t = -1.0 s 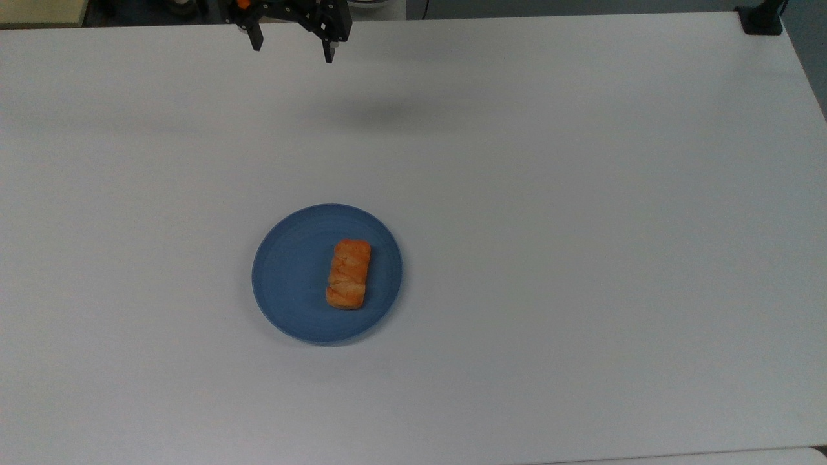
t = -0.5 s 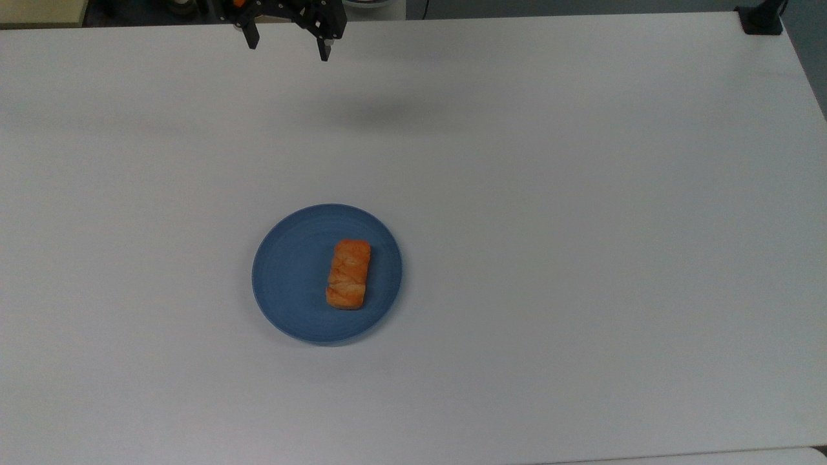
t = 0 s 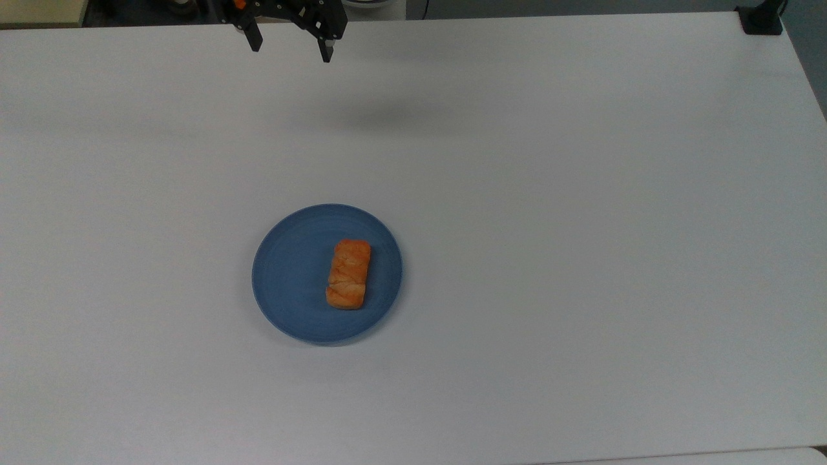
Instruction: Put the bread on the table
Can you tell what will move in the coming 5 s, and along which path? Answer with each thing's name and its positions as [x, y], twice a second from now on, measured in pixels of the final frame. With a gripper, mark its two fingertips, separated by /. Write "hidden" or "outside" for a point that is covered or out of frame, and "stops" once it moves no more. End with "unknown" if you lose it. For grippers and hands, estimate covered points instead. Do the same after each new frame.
golden brown bread: [349, 274] [349, 274] [349, 274] [349, 274] [348, 275] [325, 256] [246, 215] [127, 211] [66, 237] [84, 268] [93, 274]
gripper: [260, 47]/[325, 57] [263, 105]/[328, 115] [284, 231]/[344, 241] [320, 268]/[376, 275] [342, 279]/[351, 280] [319, 263]/[329, 264] [256, 215]/[265, 216] [110, 203]/[117, 204] [62, 238]/[69, 240] [77, 267]/[89, 270] [50, 255]/[109, 270]

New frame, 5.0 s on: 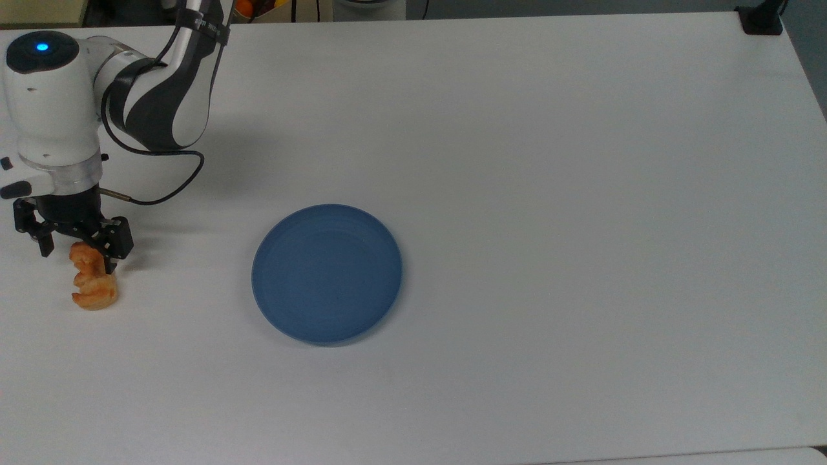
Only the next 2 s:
gripper: [51, 255]/[110, 271] [33, 249]/[91, 270] [70, 192]/[131, 214] [196, 113]/[263, 126] [277, 78]/[345, 84]

